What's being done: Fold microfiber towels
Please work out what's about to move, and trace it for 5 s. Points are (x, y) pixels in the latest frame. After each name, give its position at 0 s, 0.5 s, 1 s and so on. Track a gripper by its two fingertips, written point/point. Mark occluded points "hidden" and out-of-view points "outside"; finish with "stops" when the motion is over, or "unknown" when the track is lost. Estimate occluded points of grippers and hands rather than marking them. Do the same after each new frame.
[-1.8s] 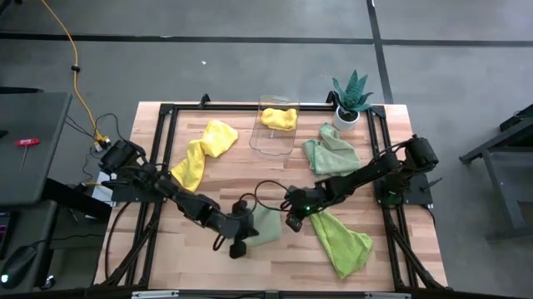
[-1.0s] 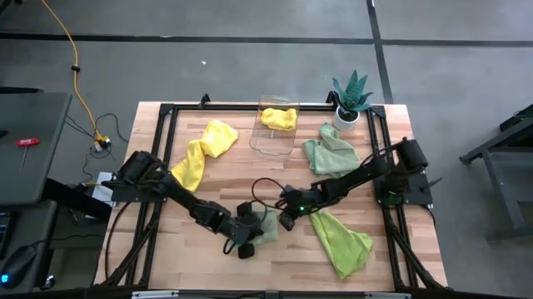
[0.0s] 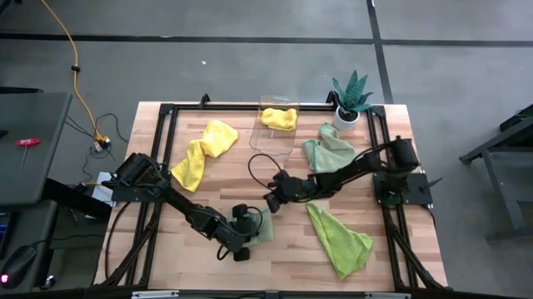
robot's left gripper: (255, 235)/(255, 235) (255, 236)/(255, 236) (255, 236)/(255, 236) (254, 237)/(254, 237) (237, 229)/(237, 229) (230, 235)/(230, 235) (225, 239)/(225, 239) (216, 227)/(216, 227) stops
robot's right gripper: (264, 198)/(264, 198) (266, 213)/(266, 213) (261, 198)/(261, 198) (271, 208)/(271, 208) (272, 201)/(272, 201) (262, 226)/(262, 226) (264, 230)/(264, 230) (268, 223)/(268, 223) (262, 242)/(260, 233) (251, 256)/(245, 240) (252, 247)/(250, 232)

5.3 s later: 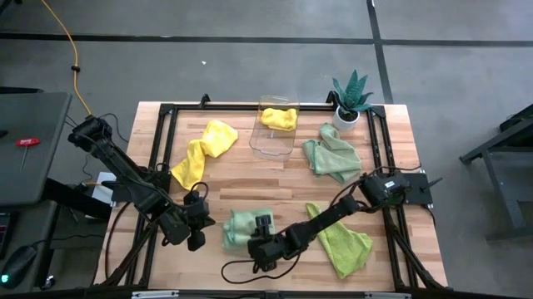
pale green microfiber towel: (248, 230) (249, 203) (249, 177) (265, 115) (268, 111) (269, 125) (270, 139) (273, 142) (273, 146) (273, 149) (274, 150)
robot's left gripper: (215, 223)/(215, 223) (216, 218)/(216, 218) (207, 197)/(207, 197) (205, 185)/(205, 185) (208, 178)/(208, 178) (209, 181)/(209, 181) stops
robot's right gripper: (255, 243)/(254, 235) (259, 228)/(259, 228) (262, 174)/(262, 173) (278, 116)/(278, 116) (281, 103)/(281, 103) (270, 124)/(270, 124) (281, 136)/(281, 136) (275, 136)/(275, 136) (281, 151)/(281, 151) (277, 159)/(278, 154) (279, 155)/(280, 147)

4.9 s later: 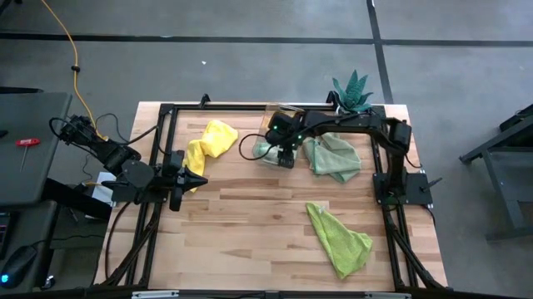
robot's left gripper: (208, 182)/(208, 182) (208, 181)/(208, 181) (208, 181)/(208, 181) (208, 181)/(208, 181) (208, 181)/(208, 181) (208, 181)/(208, 181) (208, 180)/(208, 180) (208, 175)/(208, 175) (215, 189)/(215, 189) (238, 206)/(238, 206) (248, 219)/(248, 219)
robot's right gripper: (279, 158)/(280, 150) (287, 148)/(287, 147) (289, 159)/(289, 159) (278, 151)/(278, 151) (278, 164)/(278, 164) (278, 171)/(278, 171) (278, 152)/(278, 152) (284, 154)/(284, 154) (298, 180)/(298, 180) (307, 198)/(308, 195) (308, 207)/(309, 200)

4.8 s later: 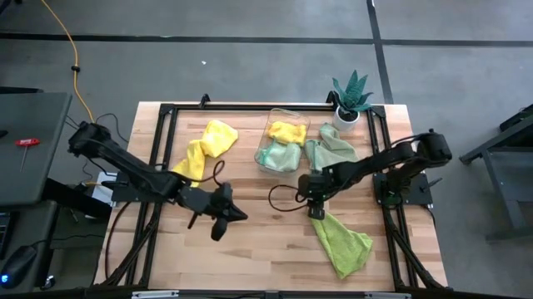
lime green microfiber towel: (341, 242) (341, 242) (319, 230) (297, 218) (292, 216) (292, 216) (292, 216) (288, 215) (282, 215) stops
robot's left gripper: (247, 218)/(247, 218) (249, 218)/(249, 218) (253, 204)/(253, 205) (257, 190)/(258, 199) (260, 188)/(261, 198) (264, 188)/(265, 199) (264, 190)/(264, 196) (264, 194)/(264, 194) (255, 192)/(255, 192) (252, 209)/(252, 209) (253, 211)/(253, 211)
robot's right gripper: (307, 206)/(307, 199) (309, 207)/(309, 203) (284, 201)/(284, 201) (265, 194)/(265, 194) (263, 193)/(263, 193) (262, 193)/(262, 193) (264, 193)/(264, 193) (264, 193)/(264, 193) (272, 193)/(273, 189) (295, 232)/(293, 223) (285, 244)/(283, 236)

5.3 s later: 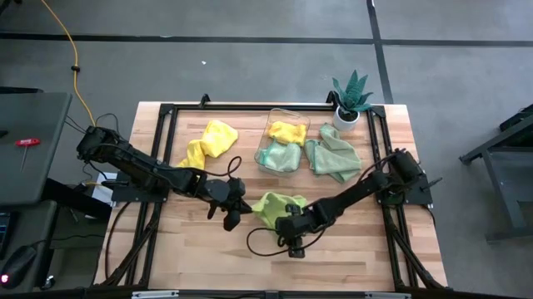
lime green microfiber towel: (279, 212) (278, 213) (272, 200) (265, 188) (260, 180) (258, 185) (260, 212) (256, 233) (256, 236) (257, 231) (257, 228)
robot's left gripper: (252, 212)/(252, 212) (249, 214)/(249, 214) (230, 207)/(230, 207) (212, 185)/(212, 185) (209, 155)/(209, 155) (214, 191)/(214, 191) (211, 233)/(211, 233) (208, 272)/(208, 272) (212, 257)/(212, 257) (216, 225)/(216, 225) (215, 220)/(215, 220)
robot's right gripper: (282, 241)/(282, 233) (286, 234)/(286, 234) (298, 193)/(298, 193) (310, 178)/(310, 178) (315, 167)/(315, 167) (314, 196)/(314, 196) (309, 242)/(309, 242) (309, 264)/(309, 264) (299, 242)/(299, 242) (296, 216)/(296, 216) (297, 211)/(297, 211)

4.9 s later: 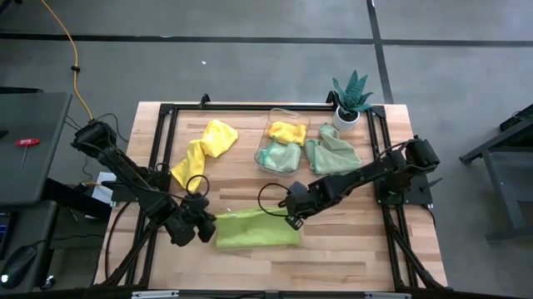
robot's left gripper: (216, 218)/(216, 218) (210, 217)/(210, 217) (210, 216)/(210, 216) (205, 210)/(208, 213) (212, 236)/(213, 243) (225, 240)/(224, 248) (219, 245)/(218, 253) stops
robot's right gripper: (298, 211)/(298, 211) (297, 209)/(297, 209) (296, 209)/(296, 209) (293, 207)/(298, 202) (311, 220)/(315, 210) (310, 232)/(313, 224) (306, 229)/(309, 221) (296, 245)/(294, 234) (296, 241)/(294, 233) (297, 243)/(295, 236) (297, 247)/(295, 239)

